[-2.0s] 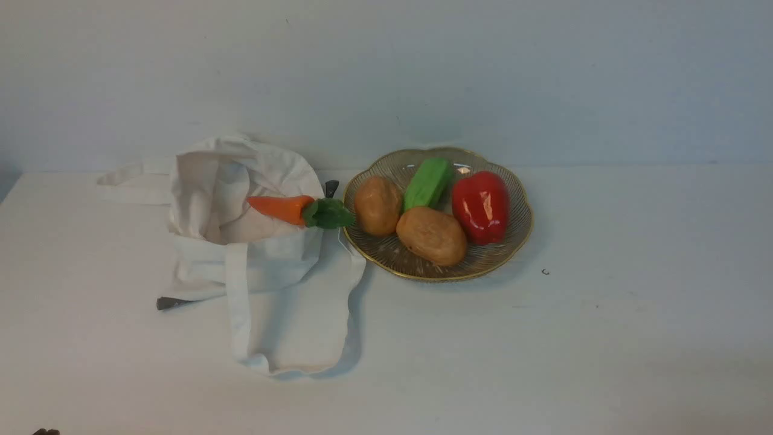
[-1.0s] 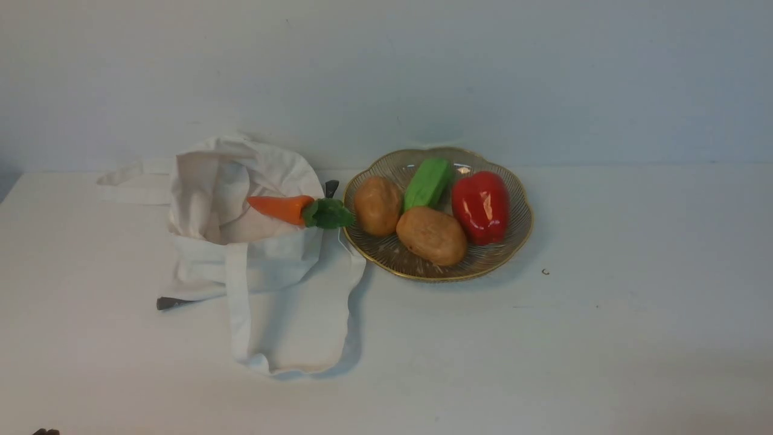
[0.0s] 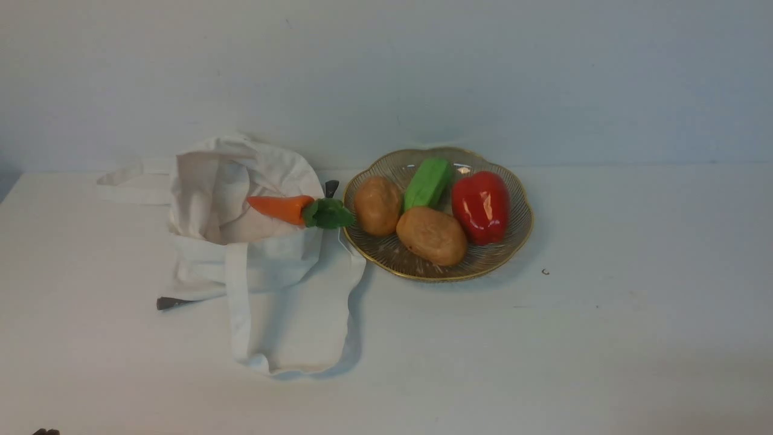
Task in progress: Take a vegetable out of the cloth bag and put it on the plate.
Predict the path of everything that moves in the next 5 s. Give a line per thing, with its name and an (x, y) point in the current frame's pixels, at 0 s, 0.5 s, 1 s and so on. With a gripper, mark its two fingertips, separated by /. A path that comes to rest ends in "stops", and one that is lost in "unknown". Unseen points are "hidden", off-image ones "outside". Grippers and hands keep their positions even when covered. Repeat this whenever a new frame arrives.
orange carrot with green leaves: (300, 211) (300, 211) (300, 211) (300, 211) (300, 211) (300, 211) (296, 213) (278, 183) (322, 134) (423, 143) (432, 172)
robot's left gripper: outside (117, 434)/(117, 434) (109, 351)/(109, 351) (228, 316)/(228, 316) (282, 247)/(282, 247) (285, 191)/(291, 205) (290, 180)/(296, 222) (283, 193)/(289, 216) (322, 161)/(347, 169) (441, 134)/(467, 133) (419, 149)/(463, 143)

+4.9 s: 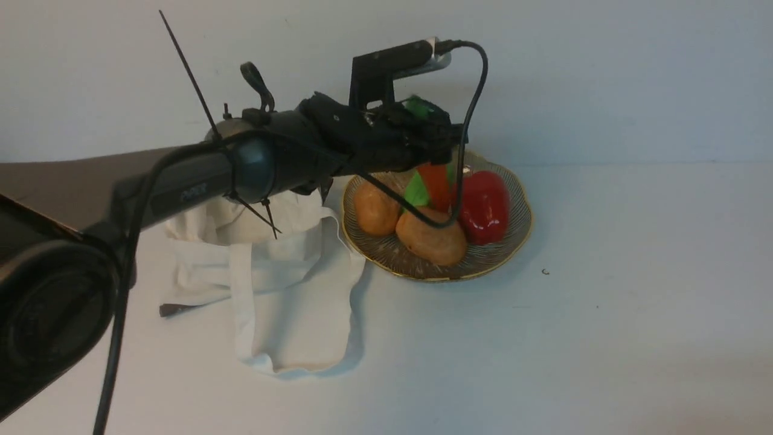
orange carrot with green leaves: (431, 163) (434, 206) stops
robot's left gripper: (422, 142)/(458, 137) (458, 103)/(479, 100) (337, 21)/(337, 21) (84, 197)/(84, 197) (49, 395)/(49, 395) outside (53, 419)/(53, 419) outside outside stops

